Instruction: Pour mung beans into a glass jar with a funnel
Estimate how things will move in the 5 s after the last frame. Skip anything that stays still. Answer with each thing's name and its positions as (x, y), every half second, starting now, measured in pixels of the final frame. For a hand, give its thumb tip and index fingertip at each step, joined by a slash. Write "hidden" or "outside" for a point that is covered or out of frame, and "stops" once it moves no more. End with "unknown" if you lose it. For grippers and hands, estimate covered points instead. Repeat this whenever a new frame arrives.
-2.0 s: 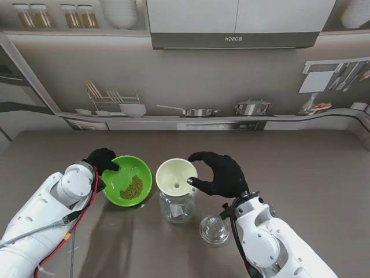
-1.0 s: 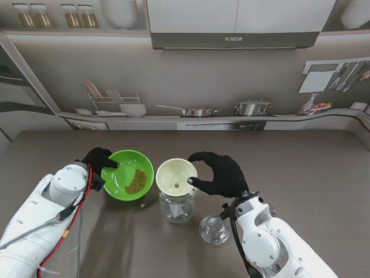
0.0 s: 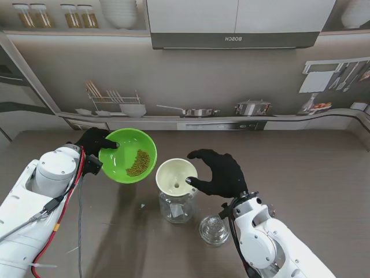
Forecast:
green plastic bowl: (128, 156) (135, 146) (144, 141) (156, 139) (165, 140) (170, 141) (175, 146) stops
mung beans: (139, 164) (146, 156) (155, 151) (166, 149) (173, 150) (176, 156) (180, 160) (179, 162) (177, 160) (177, 169) (177, 177)
left hand: (118, 145)/(112, 134) (125, 135)/(119, 124) (135, 128)/(129, 117) (146, 125)/(140, 112) (157, 123)/(152, 111) (162, 124)/(158, 112) (168, 127)/(165, 116) (171, 127)/(168, 115) (172, 125)/(171, 114) (173, 126)/(172, 115) (174, 126)/(174, 115)
right hand: (187, 180)/(188, 156) (187, 179)/(188, 154) (188, 176)/(189, 153) (188, 175)/(190, 152) (189, 174)/(192, 149) (190, 173)/(193, 148) (189, 174)/(193, 148) (184, 178)/(187, 152) stops

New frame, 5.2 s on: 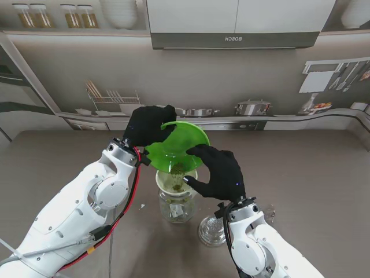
green plastic bowl: (177, 147) (177, 148) (175, 146) (172, 144) (166, 143) (155, 145) (142, 153) (130, 160) (131, 168) (135, 178) (136, 182)
mung beans: (177, 181) (177, 205) (177, 208) stops
left hand: (175, 126)/(175, 115) (175, 127)/(175, 116) (172, 124)/(172, 113) (167, 122)/(165, 112) (157, 124)/(154, 112) (145, 129)/(139, 117) (131, 139)/(125, 128) (118, 149)/(111, 140) (120, 159)/(113, 149) (126, 169)/(120, 159) (127, 173)/(121, 163)
right hand: (184, 178)/(187, 152) (184, 178)/(187, 151) (185, 177)/(188, 150) (187, 176)/(190, 149) (189, 173)/(193, 146) (190, 172)/(195, 145) stops

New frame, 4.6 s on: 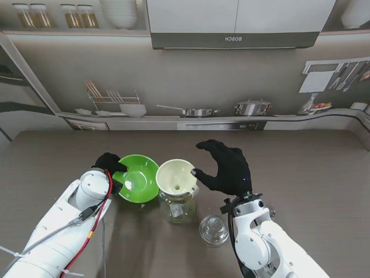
left hand: (127, 169)/(120, 160) (127, 174)/(121, 164) (125, 178)/(121, 168) (126, 175)/(122, 168) (129, 162)/(125, 152) (136, 151)/(134, 137) (146, 162)/(146, 143) (148, 168)/(148, 147) (144, 170)/(144, 149) (142, 171)/(142, 149) (141, 171)/(140, 150)
right hand: (192, 171)/(197, 145) (192, 171)/(197, 146) (192, 171)/(197, 146) (192, 171)/(197, 146) (192, 172)/(196, 147) (191, 173)/(195, 147) (190, 174)/(194, 149) (187, 176)/(190, 152) (184, 167)/(186, 147) (180, 163)/(183, 146) (176, 164)/(179, 150)

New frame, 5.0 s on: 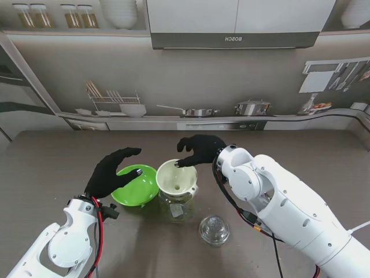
cream funnel: (177, 178) (177, 178) (177, 178) (176, 176) (175, 175) (178, 174) (177, 172) (175, 169) (177, 163) (195, 157) (206, 159)
left hand: (141, 171)/(140, 150) (140, 171)/(139, 150) (138, 170)/(138, 149) (138, 169)/(138, 149) (137, 169)/(137, 149) stops
right hand: (176, 164)/(179, 150) (175, 169)/(177, 154) (175, 173)/(175, 158) (180, 173)/(175, 158) (179, 167)/(175, 154) (179, 163)/(176, 153) (179, 161)/(177, 150) (178, 158)/(176, 147) (182, 152)/(181, 141) (200, 147)/(199, 137) (212, 151)/(210, 140)

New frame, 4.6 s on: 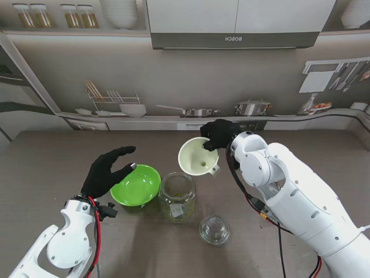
cream funnel: (198, 156) (208, 160) (217, 164) (224, 167) (225, 172) (226, 177) (227, 180) (230, 181) stops
right hand: (204, 147)/(203, 136) (213, 152)/(212, 141) (223, 157)/(221, 145) (229, 162)/(227, 150) (228, 166)/(228, 155) (227, 171)/(228, 160) (226, 174)/(228, 162) (225, 174)/(229, 157) (225, 171)/(229, 150) (221, 170)/(225, 148) (214, 197)/(214, 173)

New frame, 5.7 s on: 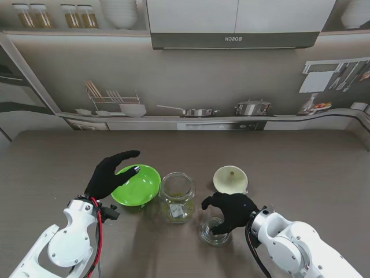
glass jar lid: (214, 231) (214, 230) (213, 228) (211, 226) (212, 227) (214, 226) (212, 201) (211, 176) (184, 169) (178, 175) (176, 178)
right hand: (211, 231)/(203, 208) (213, 236)/(205, 213) (214, 237)/(206, 215) (212, 235)/(206, 214) (212, 235)/(207, 214) (214, 234)/(211, 211) (211, 210)/(211, 187) (208, 186)/(210, 162) (181, 180)/(184, 154) (175, 185)/(177, 161) (173, 188)/(173, 164)

